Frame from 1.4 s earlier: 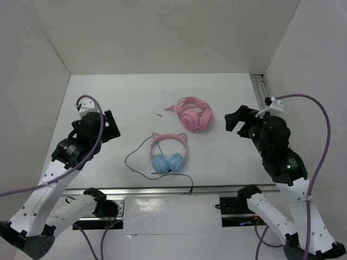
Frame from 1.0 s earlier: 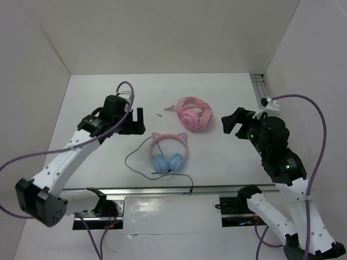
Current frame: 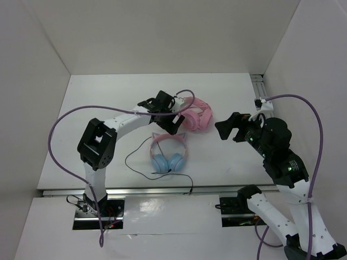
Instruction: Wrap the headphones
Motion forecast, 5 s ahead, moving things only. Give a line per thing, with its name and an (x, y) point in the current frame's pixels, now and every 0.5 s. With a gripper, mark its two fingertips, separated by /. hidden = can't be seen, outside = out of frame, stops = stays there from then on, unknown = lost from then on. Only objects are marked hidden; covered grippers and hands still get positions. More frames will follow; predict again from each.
pink and blue cat-ear headphones: (169, 153) (173, 154) (177, 154) (179, 153) (176, 138) (147, 98) (126, 65) (127, 66) (128, 68) (127, 71) (127, 74)
black headphone cable: (152, 167) (156, 167) (159, 168) (161, 168) (161, 165) (160, 148) (158, 134) (162, 133) stops
robot's left gripper: (163, 123)/(175, 133) (166, 131)/(176, 139) (169, 137)/(171, 139) (166, 144)/(168, 146) (160, 124)/(162, 126) (131, 94)/(134, 94) (93, 66)/(96, 65) (99, 69)/(102, 69) (98, 70)/(101, 69) (100, 75)/(103, 74) (101, 80)/(103, 79)
robot's right gripper: (216, 123)/(233, 122) (215, 123)/(233, 122) (217, 122)/(235, 121) (217, 123)/(235, 121) (211, 126)/(226, 122) (199, 119)/(211, 110) (178, 120)/(186, 110) (164, 109)/(175, 99) (163, 116)/(174, 106) (160, 114)/(167, 108) (153, 114)/(162, 104)

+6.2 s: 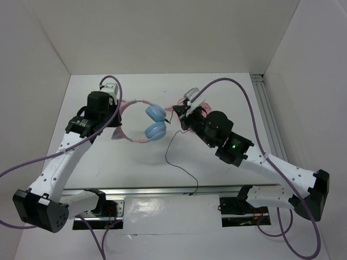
pink and blue cat-ear headphones: (142, 121) (156, 141) (159, 154) (156, 154) (156, 151) (157, 143) (158, 127) (149, 98) (133, 82) (124, 80) (127, 96)
black headphone cable: (177, 151) (177, 159) (178, 162) (178, 162) (175, 160) (170, 156) (166, 146) (160, 130) (152, 126) (148, 128) (150, 136)
robot's left gripper: (119, 118)/(121, 118) (139, 127)/(141, 128) (146, 137)/(148, 139) (139, 135)/(140, 137) (137, 134)/(139, 136) (137, 130)/(139, 133) (132, 111)/(134, 112) (119, 95)/(123, 95) (100, 80)/(103, 79) (95, 85)/(97, 84) (102, 99)/(105, 99)
robot's right gripper: (173, 106)/(173, 106) (171, 120)/(171, 120) (172, 125)/(172, 125) (170, 126)/(170, 126) (159, 129)/(159, 129) (149, 135)/(152, 127) (142, 127)/(144, 121) (138, 129)/(138, 126) (136, 133)/(136, 133) (134, 149)/(134, 149) (134, 150)/(134, 150)

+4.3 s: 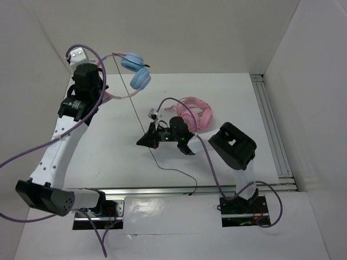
pink and blue cat-ear headphones: (124, 75) (126, 91) (132, 105) (143, 109) (149, 117) (153, 120) (156, 122) (156, 121) (155, 122) (154, 122) (152, 115)
black headphone cable: (147, 125) (150, 134) (154, 141) (156, 132) (157, 123) (161, 122) (165, 121) (167, 119) (166, 120) (162, 121) (159, 112)
robot's left gripper: (95, 80)/(97, 79) (102, 98)/(105, 97) (104, 107)/(106, 106) (114, 104)/(116, 104) (125, 104)/(127, 105) (130, 105)/(133, 107) (134, 106)/(137, 108) (130, 104)/(133, 106) (130, 103)/(133, 105) (129, 105)/(131, 106) (125, 99)/(128, 100)
robot's right gripper: (136, 143)/(136, 143) (132, 153)/(132, 153) (142, 128)/(142, 128) (152, 107)/(152, 107) (160, 95)/(161, 94) (169, 82)/(169, 82) (170, 81)/(170, 81) (175, 83)/(175, 83) (170, 89)/(170, 89) (159, 96)/(161, 94) (147, 104)/(148, 102)

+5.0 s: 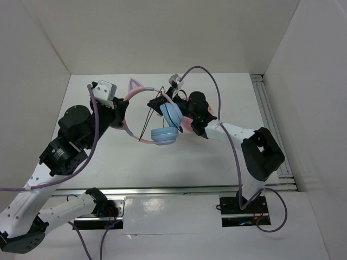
pink and blue cat-ear headphones: (152, 115) (147, 102) (142, 95) (140, 94) (138, 94) (136, 93) (134, 92) (131, 89) (132, 98) (139, 125) (144, 148)
black headphone cable: (159, 112) (153, 98) (149, 93) (147, 92) (145, 92) (143, 91) (142, 92) (135, 94) (132, 103) (140, 126) (144, 150)
robot's left gripper: (126, 100)/(128, 101) (117, 89)/(120, 90) (111, 85)/(114, 86) (109, 84)/(112, 84) (107, 84)/(110, 84) (105, 84)/(108, 84) (103, 84)/(107, 84) (98, 84)/(101, 84) (98, 96)/(100, 95) (116, 116)/(118, 116) (132, 130)/(134, 131)
robot's right gripper: (147, 104)/(149, 102) (142, 114)/(143, 112) (141, 119)/(144, 115) (141, 126)/(144, 122) (141, 129)/(145, 123) (143, 129)/(147, 125) (144, 132)/(144, 132) (135, 150)/(135, 150) (128, 160)/(128, 160) (136, 151)/(136, 151) (150, 144)/(150, 144)

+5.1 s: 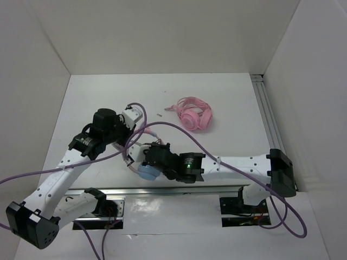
pink and blue cat-ear headphones: (144, 152) (145, 159) (146, 153) (146, 149) (148, 143) (146, 139) (146, 137) (146, 135) (145, 124) (140, 114) (141, 112)
black headphone cable: (144, 154) (146, 162) (149, 153) (149, 149) (152, 142) (152, 138) (152, 136) (151, 133) (149, 122) (144, 112) (144, 109)
robot's left gripper: (133, 133)/(134, 134) (138, 138)/(139, 140) (138, 130)/(139, 132) (135, 126)/(137, 128) (138, 120)/(139, 122) (133, 115)/(134, 117) (135, 117)/(136, 118) (134, 116)/(135, 117) (128, 110)/(130, 111) (121, 106)/(123, 107) (123, 109)/(125, 109)
robot's right gripper: (153, 142)/(153, 142) (161, 135)/(162, 131) (171, 128)/(173, 126) (177, 128)/(177, 128) (175, 123)/(175, 123) (175, 125)/(176, 124) (176, 126)/(182, 119) (181, 126)/(187, 120) (185, 119)/(201, 108) (189, 114)/(208, 108) (188, 120)/(207, 114)

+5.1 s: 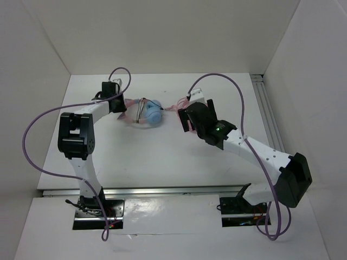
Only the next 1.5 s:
robot's left gripper: (124, 109)/(126, 109) (124, 108)/(126, 107) (118, 108)/(132, 104) (97, 90)/(113, 83)

